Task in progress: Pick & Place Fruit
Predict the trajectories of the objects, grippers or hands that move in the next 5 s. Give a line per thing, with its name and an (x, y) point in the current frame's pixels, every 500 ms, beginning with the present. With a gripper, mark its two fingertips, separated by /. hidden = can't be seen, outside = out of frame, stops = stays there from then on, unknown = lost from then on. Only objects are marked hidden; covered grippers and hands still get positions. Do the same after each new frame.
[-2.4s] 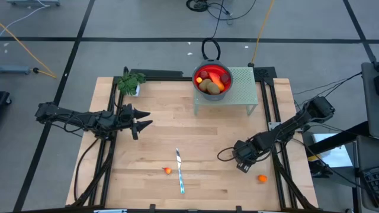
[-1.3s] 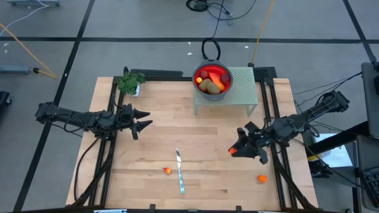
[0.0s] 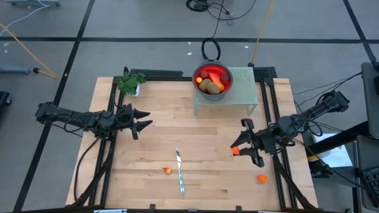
small red-orange fruit: (236, 151) (233, 138) (227, 111) (226, 89) (221, 82) (216, 78) (217, 80) stops
robot's right gripper: (234, 154)/(232, 148) (234, 147)/(233, 140) (223, 113)/(225, 107) (223, 90)/(226, 85) (217, 84)/(219, 80) (210, 79)/(212, 75) (211, 81)/(213, 77) (214, 85)/(216, 81) stops

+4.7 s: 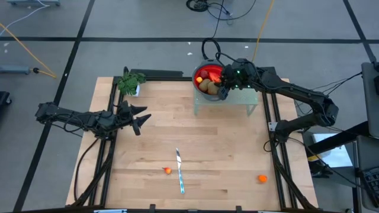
small red-orange fruit: (218, 80) (219, 79) (219, 79) hidden (223, 89) stops
robot's right gripper: (215, 83)/(217, 80) (215, 82)/(218, 78) (214, 82)/(219, 77) (215, 80)/(219, 75) (225, 110)/(225, 109) (238, 138)/(238, 138) (245, 144)/(245, 144) (250, 151)/(251, 150) (252, 156)/(255, 151) (253, 158)/(257, 153) (257, 167)/(262, 162)

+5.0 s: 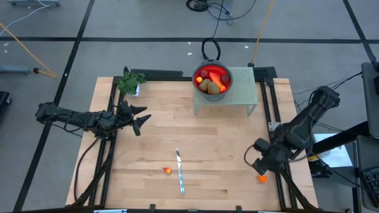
orange mandarin: (262, 179) hidden (262, 179) (262, 179) hidden hidden hidden hidden hidden (212, 129) (211, 104)
robot's right gripper: (257, 167)/(262, 162) (261, 180)/(266, 174) (264, 181)/(269, 175) (263, 181)/(268, 175) (260, 180)/(265, 175) (259, 180)/(265, 175) (259, 181)/(264, 175) (257, 178)/(260, 175) (230, 162)/(233, 160) (206, 128)/(207, 128) (209, 101)/(209, 99)

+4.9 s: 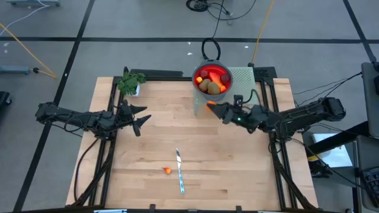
orange mandarin: (210, 106) (214, 96) (217, 89) (216, 83) (216, 77) (215, 70) (215, 74) (216, 76) stops
robot's right gripper: (207, 104)/(207, 103) (210, 95)/(211, 92) (211, 89)/(214, 84) (214, 77)/(217, 72) (219, 64)/(223, 60) (210, 71)/(213, 68) (210, 78)/(213, 75) (212, 79)/(215, 76) (212, 79)/(216, 75) (212, 71)/(216, 67) (217, 69)/(217, 69)

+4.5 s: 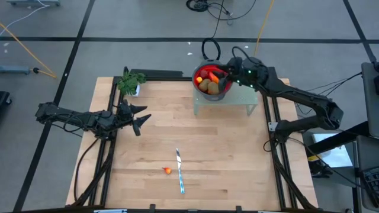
robot's left gripper: (148, 108)/(152, 115) (148, 108)/(152, 115) (148, 107)/(152, 114) (148, 106)/(151, 113) (149, 107)/(151, 114) (155, 105)/(158, 112) (167, 110)/(171, 118) (176, 122)/(180, 131) (178, 146)/(183, 154) (163, 161)/(170, 167) (160, 171)/(166, 178)
robot's right gripper: (212, 71)/(216, 67) (217, 69)/(217, 69) (218, 84)/(218, 84) (228, 99)/(228, 99) (228, 106)/(228, 106) (237, 113)/(237, 113) (246, 115)/(246, 115) (248, 117)/(248, 117) (246, 119)/(246, 119) (243, 120)/(243, 120) (243, 122)/(243, 122)

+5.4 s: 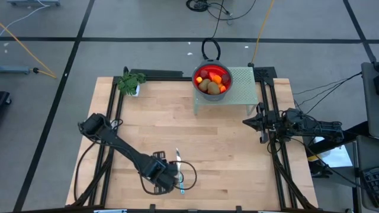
small red-yellow pear: hidden hidden hidden hidden hidden hidden hidden hidden (205, 131) (207, 113) (209, 84)
robot's left gripper: (164, 168)/(165, 178) (164, 163)/(162, 172) (169, 163)/(167, 172) (171, 161)/(169, 170) (169, 163)/(169, 172) (170, 166)/(170, 171) (176, 169)/(176, 172) (186, 165)/(186, 168) (203, 142)/(203, 146) (209, 107)/(210, 110) (209, 80)/(209, 84)

